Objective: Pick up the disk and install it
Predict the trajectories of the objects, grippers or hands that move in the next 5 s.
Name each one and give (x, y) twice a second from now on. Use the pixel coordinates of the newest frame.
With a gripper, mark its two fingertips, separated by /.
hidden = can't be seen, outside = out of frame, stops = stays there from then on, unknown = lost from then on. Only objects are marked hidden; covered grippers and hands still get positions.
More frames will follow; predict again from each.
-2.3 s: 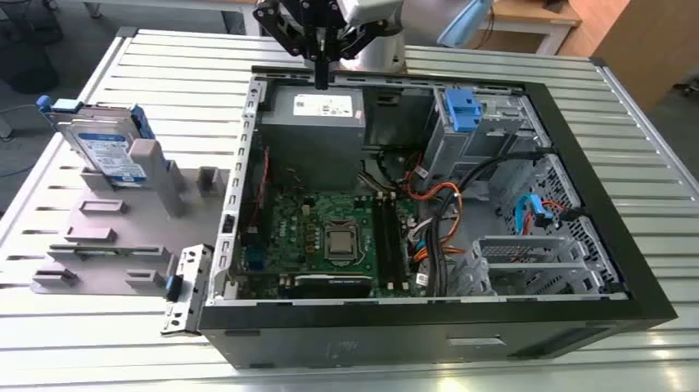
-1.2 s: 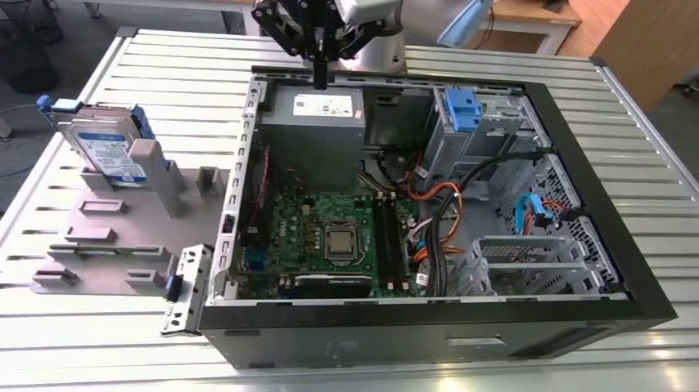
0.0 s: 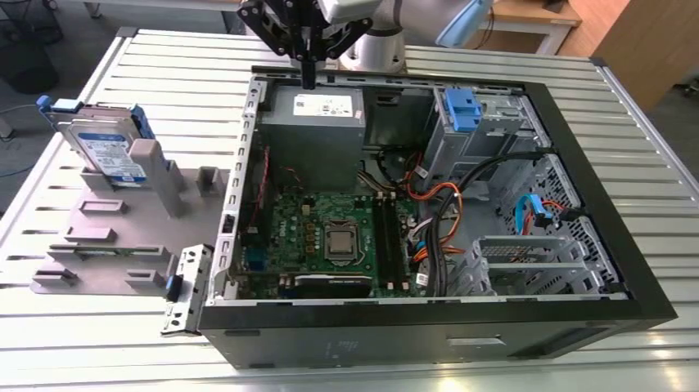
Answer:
black robot gripper: (306, 88)/(312, 88) (300, 88)/(306, 88) (294, 87)/(301, 87) (290, 87)/(297, 87) (286, 87)/(293, 87) (281, 87)/(289, 87) (277, 87)/(285, 87) (273, 87)/(280, 87) (268, 86)/(276, 86) (264, 86)/(271, 86) (259, 86)/(266, 86)

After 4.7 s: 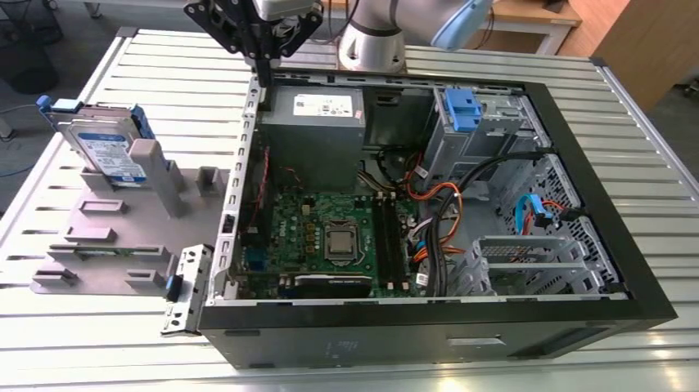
black robot gripper: (262, 86)/(270, 86) (257, 86)/(264, 86) (251, 86)/(259, 86) (246, 86)/(253, 86) (240, 86)/(247, 86) (235, 86)/(241, 86) (228, 85)/(236, 85) (223, 85)/(230, 85) (219, 85)/(226, 85) (215, 85)/(223, 85) (209, 84)/(217, 84)

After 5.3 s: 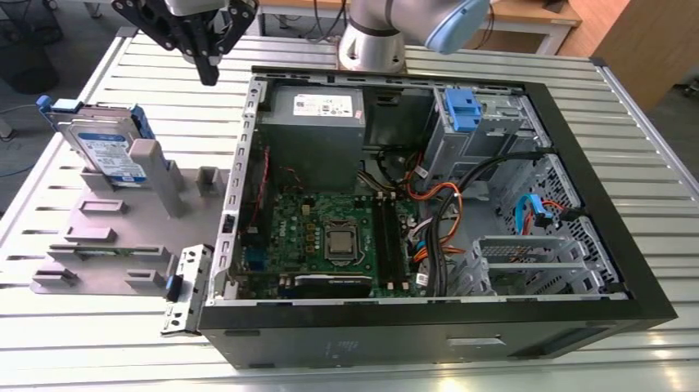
black robot gripper: (205, 84)/(213, 84) (199, 84)/(207, 84) (192, 84)/(200, 84) (185, 84)/(193, 84) (179, 83)/(187, 83) (173, 83)/(181, 83) (168, 83)/(176, 83) (166, 83)/(174, 83) (166, 83)/(174, 83) (162, 83)/(169, 83) (155, 83)/(163, 83)

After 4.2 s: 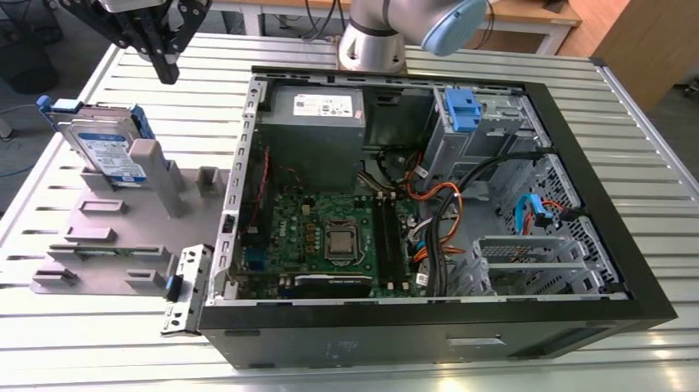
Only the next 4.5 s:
black robot gripper: (166, 83)/(174, 83) (159, 83)/(167, 83) (152, 83)/(160, 83) (148, 83)/(156, 83) (147, 83)/(155, 83) (146, 83)/(153, 83) (143, 83)/(151, 83) (137, 84)/(144, 84) (129, 85)/(137, 85) (121, 88)/(129, 88)

